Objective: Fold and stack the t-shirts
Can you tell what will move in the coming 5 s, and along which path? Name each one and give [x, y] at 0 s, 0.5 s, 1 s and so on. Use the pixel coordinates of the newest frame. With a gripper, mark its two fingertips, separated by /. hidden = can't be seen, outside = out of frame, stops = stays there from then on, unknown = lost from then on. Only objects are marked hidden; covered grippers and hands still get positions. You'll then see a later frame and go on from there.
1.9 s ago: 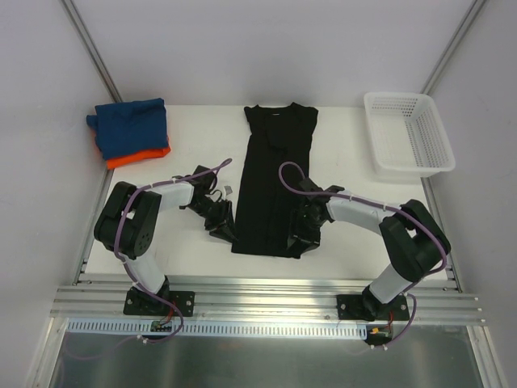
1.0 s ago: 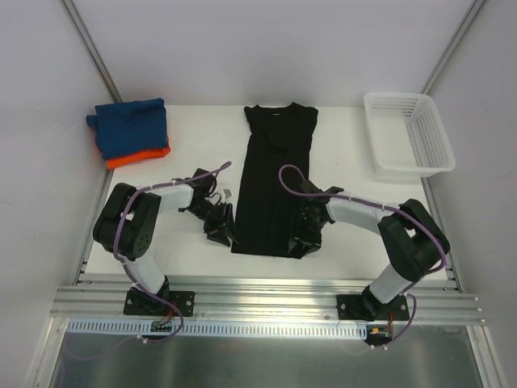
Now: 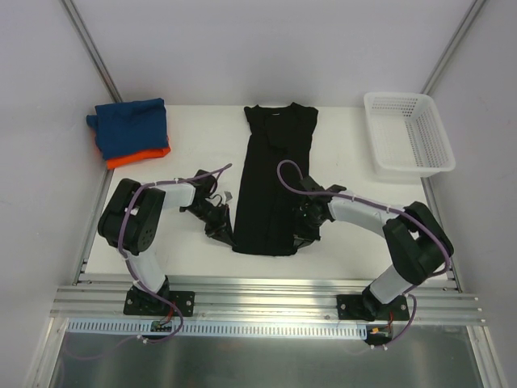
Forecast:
black t-shirt: [273, 181] [274, 184] [277, 178] [280, 170] [283, 161] [285, 156] [284, 154] [281, 150] stops
robot's left gripper: [236, 244]/[236, 243] [234, 237]/[234, 237] [237, 225]/[238, 225] [250, 201]/[250, 201] [255, 167]/[255, 167] [254, 159]/[255, 159] [253, 160]/[253, 160] [252, 148]/[254, 148] [240, 151]/[256, 150] [255, 163]/[264, 163] [267, 187]/[275, 188]
robot's right gripper: [293, 248]/[293, 248] [295, 248]/[296, 248] [299, 241]/[300, 241] [306, 208]/[306, 208] [312, 177]/[313, 177] [309, 157]/[309, 157] [305, 159]/[305, 159] [304, 155]/[305, 156] [300, 145]/[317, 153] [285, 157]/[301, 165] [285, 150]/[299, 159]

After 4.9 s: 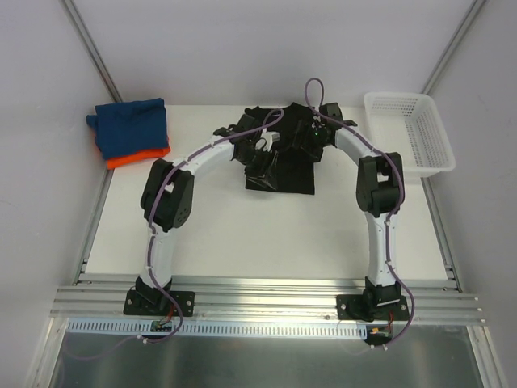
black t-shirt: [281, 150] [281, 150] [281, 150] [281, 150] [281, 150] [281, 152] [281, 162] [280, 172] [281, 178] stops
robot's left gripper: [267, 186]/[275, 187] [269, 188]/[276, 189] [268, 190]/[275, 190] [266, 136]/[272, 138] [256, 155]/[262, 156] [257, 153]/[263, 153] [253, 165]/[260, 165] [252, 173]/[259, 172] [249, 182]/[256, 181] [246, 189]/[252, 187] [237, 203]/[244, 201]
robot's right gripper: [285, 151]/[299, 160] [281, 138]/[295, 147] [280, 135]/[294, 144] [281, 126]/[296, 135] [287, 141]/[302, 152] [286, 153]/[301, 163] [283, 164]/[299, 174] [280, 181]/[297, 191] [281, 189]/[299, 199] [285, 189]/[304, 198] [302, 206]/[323, 216]

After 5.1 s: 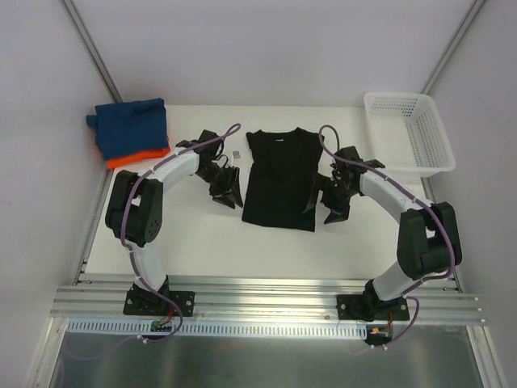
black t-shirt: [283, 179] [283, 179] [283, 179] [283, 179] [284, 181] [284, 181] [284, 180] [280, 178] [280, 173] [280, 167] [280, 163]
robot's left gripper: [236, 207]/[242, 205] [236, 212]/[243, 210] [240, 214]/[247, 212] [243, 220]/[250, 218] [245, 221]/[252, 220] [246, 221]/[252, 220] [247, 221]/[251, 220] [249, 220]/[250, 220] [250, 205]/[251, 205] [250, 199]/[250, 199] [251, 167]/[252, 167]
robot's right gripper: [303, 212]/[324, 222] [305, 220]/[322, 228] [305, 219]/[318, 226] [306, 220]/[313, 224] [305, 223]/[314, 228] [309, 227]/[319, 232] [312, 231]/[315, 232] [312, 218]/[312, 218] [313, 204]/[313, 204] [314, 194]/[314, 194] [311, 155]/[311, 155]

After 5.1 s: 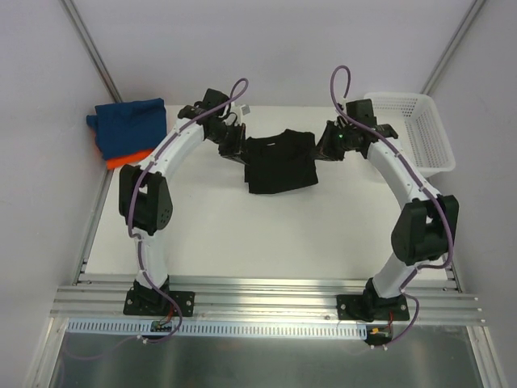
black t-shirt: [280, 162] [280, 154] [280, 148] [279, 154] [277, 159] [275, 173] [274, 172] [273, 161] [272, 153] stops
robot's left gripper: [249, 163]/[250, 163] [249, 153]/[250, 152] [248, 145]/[249, 145] [248, 150]/[249, 150] [246, 179]/[246, 179] [244, 193]/[245, 193] [243, 163]/[244, 163] [241, 155]/[242, 154] [230, 135]/[249, 131] [225, 136]/[246, 132] [226, 148]/[246, 141]
robot's right gripper: [310, 156]/[310, 156] [306, 136]/[306, 136] [300, 129]/[300, 129] [306, 147]/[306, 147] [304, 178]/[304, 178] [304, 192]/[304, 192] [307, 159]/[307, 159] [297, 148]/[297, 148] [293, 131]/[303, 135] [289, 129]/[305, 135] [275, 134]/[289, 141]

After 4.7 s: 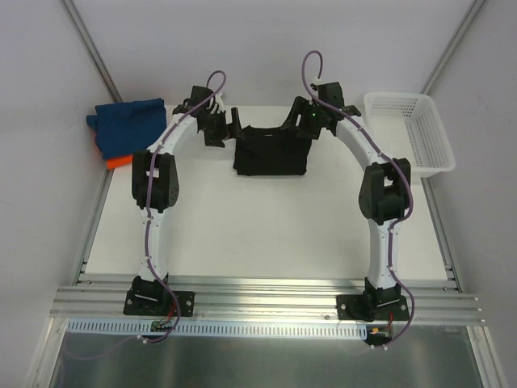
black t-shirt: [272, 150] [272, 150] [272, 150] [263, 147] [239, 135] [199, 124] [163, 114] [144, 112] [128, 118] [133, 121] [132, 123]
robot's left gripper: [225, 145]/[246, 140] [225, 148]/[244, 140] [238, 150]/[251, 138] [256, 155]/[257, 154] [245, 146]/[246, 145] [186, 107]/[187, 106] [144, 106]/[146, 105] [136, 108]/[138, 107] [104, 111]/[106, 111] [113, 115]/[115, 115] [107, 126]/[109, 125]
robot's right gripper: [282, 129]/[297, 135] [274, 143]/[289, 151] [275, 145]/[288, 154] [273, 146]/[287, 155] [291, 137]/[306, 145] [309, 133]/[326, 142] [309, 135]/[325, 144] [310, 142]/[328, 150] [302, 140]/[320, 147] [302, 145]/[321, 152] [303, 148]/[322, 155]

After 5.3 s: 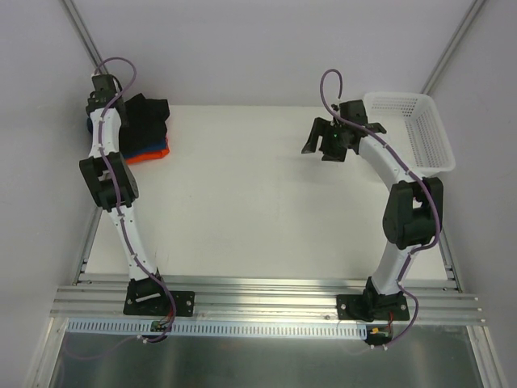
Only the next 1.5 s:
robot's left gripper: [101, 129]/[117, 127] [95, 121]/[123, 121] [157, 75]/[192, 79] [199, 108]/[228, 116]
robot's right gripper: [303, 152]/[322, 158] [305, 151]/[325, 157] [348, 129]/[375, 137] [366, 140]/[397, 149]

